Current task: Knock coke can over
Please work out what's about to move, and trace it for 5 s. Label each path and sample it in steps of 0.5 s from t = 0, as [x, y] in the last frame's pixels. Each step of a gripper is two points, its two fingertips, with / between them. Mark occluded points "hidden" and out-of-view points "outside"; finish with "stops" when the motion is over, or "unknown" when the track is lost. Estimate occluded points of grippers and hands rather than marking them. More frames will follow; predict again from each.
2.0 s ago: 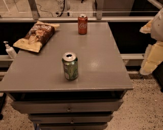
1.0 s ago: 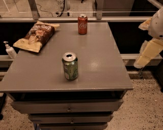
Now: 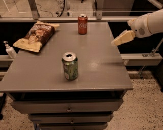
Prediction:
red coke can: [83, 24] [83, 24] [83, 24] [83, 24] [83, 24] [83, 24] [83, 24] [83, 24] [83, 24] [84, 24] [88, 25]
robot gripper: [113, 44]/[128, 22] [112, 44]/[128, 22] [107, 41]/[125, 22] [101, 33]/[119, 18] [94, 28]/[111, 15] [87, 27]/[103, 16] [82, 28]/[97, 17] [80, 26]/[90, 18] [79, 24]/[84, 19] [80, 24]/[83, 20] [84, 24]/[87, 20]

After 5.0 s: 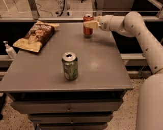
red coke can: [88, 25] [91, 25] [93, 27] [96, 32] [96, 38] [96, 41] [96, 43] [95, 44] [93, 44] [92, 45] [90, 45]
robot gripper: [84, 24]/[87, 20] [87, 25]/[89, 21] [90, 30]/[90, 24] [94, 37]/[92, 29] [96, 43]/[92, 34] [96, 46]/[93, 37] [96, 49]/[92, 40] [95, 50]/[91, 41] [93, 50]/[89, 41] [94, 51]/[87, 39] [99, 55]/[82, 33]

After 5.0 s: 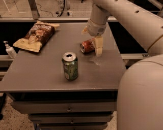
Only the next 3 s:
robot gripper: [99, 55]/[82, 33] [101, 54]/[87, 30] [101, 54]/[89, 30] [101, 54]/[90, 30] [104, 52]/[97, 27] [110, 48]/[111, 22] [115, 46]/[121, 20]

